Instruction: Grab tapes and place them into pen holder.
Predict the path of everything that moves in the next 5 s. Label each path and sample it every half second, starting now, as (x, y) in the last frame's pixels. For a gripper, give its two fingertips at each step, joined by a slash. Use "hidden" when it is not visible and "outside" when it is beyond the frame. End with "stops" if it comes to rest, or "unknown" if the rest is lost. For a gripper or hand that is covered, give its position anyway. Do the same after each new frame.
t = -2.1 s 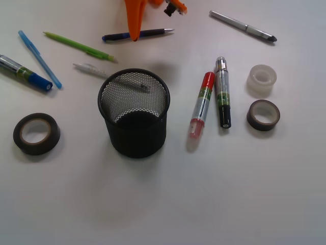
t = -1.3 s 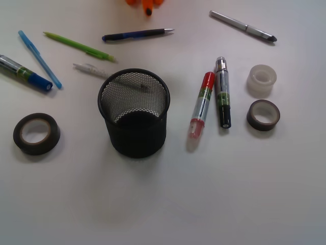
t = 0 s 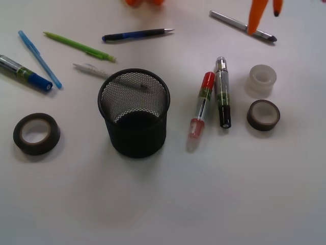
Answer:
clear tape roll: (262, 78) (262, 78) (262, 78) (262, 78) (263, 78) (265, 78) (267, 78) (275, 73) (280, 70) (174, 55) (135, 77)
orange gripper: (251, 34)/(277, 16) (257, 52)/(279, 29) (263, 66)/(281, 40) (264, 67)/(281, 42) (266, 70)/(280, 46) (269, 74)/(280, 52) (271, 78)/(279, 58) (274, 74)/(277, 66) (278, 70)/(280, 62) (174, 53)/(180, 48) (138, 76)/(147, 68)

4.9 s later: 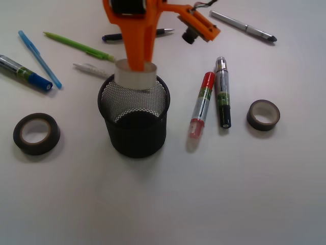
clear tape roll: (135, 74) (131, 89) (145, 122) stops
small black tape roll: (263, 115) (263, 115) (263, 115) (263, 115) (263, 115) (263, 115) (263, 115) (263, 115) (268, 107) (272, 90) (267, 59)
orange gripper: (138, 72)/(147, 65) (135, 91)/(145, 80) (127, 106)/(152, 86) (199, 114)/(209, 88) (256, 121)/(255, 90) (255, 125)/(256, 97) (265, 107)/(268, 80) (266, 105)/(270, 78) (268, 102)/(270, 85) (271, 87)/(272, 80) (261, 57)/(262, 50)

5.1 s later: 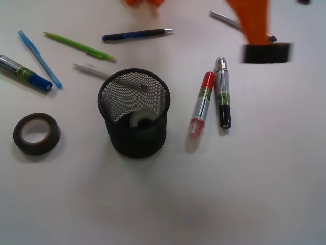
small black tape roll: (266, 53) (137, 90) (131, 102) (122, 124) stops
large black tape roll: (37, 134) (37, 134) (37, 134) (37, 134) (37, 134) (37, 134) (37, 134) (37, 134) (41, 128) (36, 101) (8, 71)
orange gripper: (259, 51)/(260, 44) (142, 89)/(149, 78) (138, 98)/(148, 86) (121, 100)/(144, 85) (61, 63)/(92, 61) (37, 94)/(71, 84) (26, 115)/(59, 99) (33, 122)/(64, 103) (44, 123)/(69, 105) (41, 99)/(51, 93) (13, 65)/(28, 64)

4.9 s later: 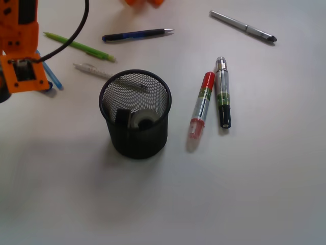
large black tape roll: (0, 85) (42, 15) (150, 71) (138, 78) (133, 87) (132, 87) (132, 117) stops
orange gripper: (3, 78)/(16, 75) (55, 14)/(77, 20) (159, 69)/(171, 59) (149, 78)/(160, 67) (143, 86)/(154, 76) (140, 79)/(154, 70) (128, 81)/(151, 68) (112, 61)/(137, 51) outside (143, 31)/(144, 30) (139, 39)/(139, 38)

